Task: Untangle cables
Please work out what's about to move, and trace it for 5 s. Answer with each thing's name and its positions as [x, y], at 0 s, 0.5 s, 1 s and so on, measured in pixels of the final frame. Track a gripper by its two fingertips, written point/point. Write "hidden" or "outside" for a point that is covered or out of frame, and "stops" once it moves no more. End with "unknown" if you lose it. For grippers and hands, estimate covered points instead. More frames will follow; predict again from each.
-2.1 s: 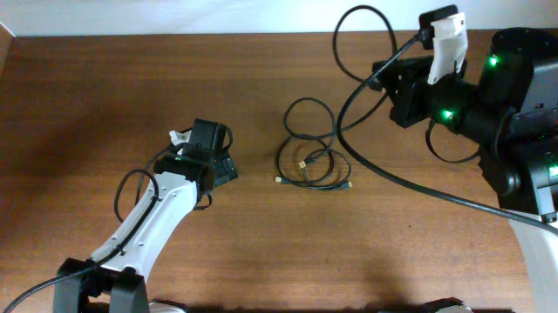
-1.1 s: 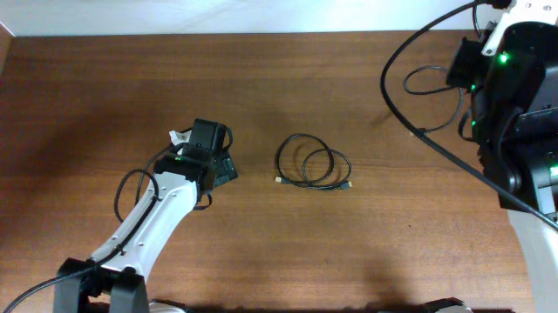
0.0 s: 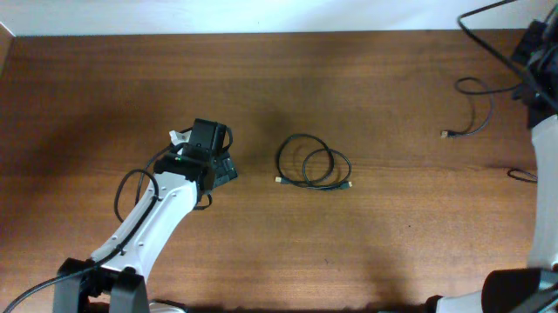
long black cable: [490, 101] [530, 109] [511, 119] [514, 128] stops
coiled black cable: [313, 163] [313, 163] [313, 163] [313, 163] [313, 163] [313, 163] [313, 163] [313, 163] [310, 165] [312, 147] [317, 119]
robot's right gripper: outside outside [556, 67]/outside [497, 86]/[541, 104] [418, 104]/[452, 111] [353, 149]/[383, 144] [327, 172]/[353, 160] [330, 174]/[350, 164] [334, 173]/[339, 171] [337, 175]/[337, 175] [340, 98]/[341, 98]

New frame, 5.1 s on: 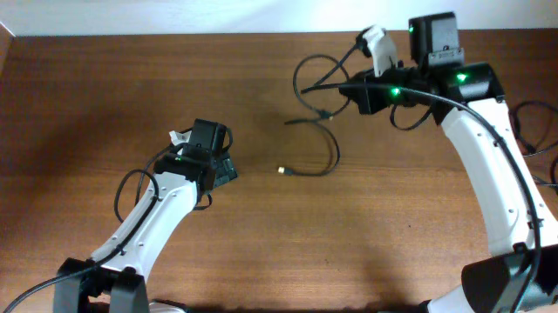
coiled black cable: [317, 115] [353, 61] [442, 61] [472, 62] [453, 56] [428, 51] [424, 67] [422, 85] stops
robot's right gripper: [341, 88]/[341, 88] [382, 29]/[382, 29] [500, 11]/[501, 11] [512, 13]/[512, 13] [478, 24]/[478, 24] [463, 13]/[463, 13] [448, 51]/[458, 53] [437, 56]/[478, 64] [407, 65]/[440, 73] [342, 104]/[380, 98] [314, 120]/[351, 108]

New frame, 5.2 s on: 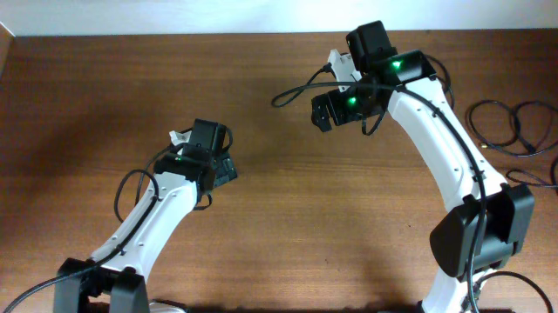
robot's left gripper: [183, 184]/[222, 168] [183, 184]/[222, 168] [183, 184]/[222, 168] [183, 184]/[222, 168] [182, 189]/[220, 174] [186, 157]/[228, 149] [196, 138]/[240, 147] [170, 165]/[218, 174] [172, 195]/[215, 201] [159, 189]/[205, 192] [158, 189]/[205, 192]

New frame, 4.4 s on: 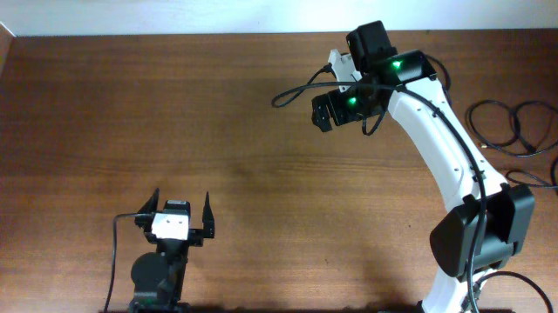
robot's right gripper: [314, 120]/[351, 108] [314, 120]/[351, 108] [314, 120]/[351, 108] [314, 120]/[351, 108] [321, 118]/[359, 105] [328, 104]/[370, 89] [351, 94]/[401, 76] [375, 79]/[434, 60] [363, 96]/[416, 82] [384, 141]/[437, 126] [387, 177]/[437, 163]

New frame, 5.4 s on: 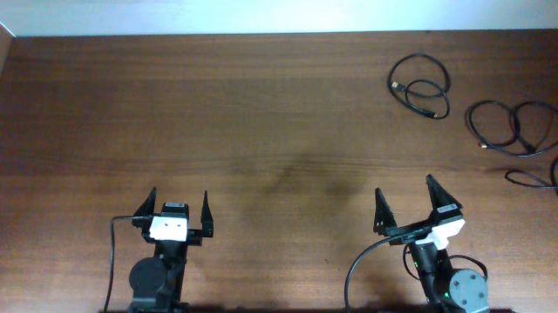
robot's right gripper: [378, 189]/[425, 177] [372, 199]/[416, 187] [387, 193]/[435, 185] [423, 184]/[472, 192] [405, 188]/[453, 187] stops

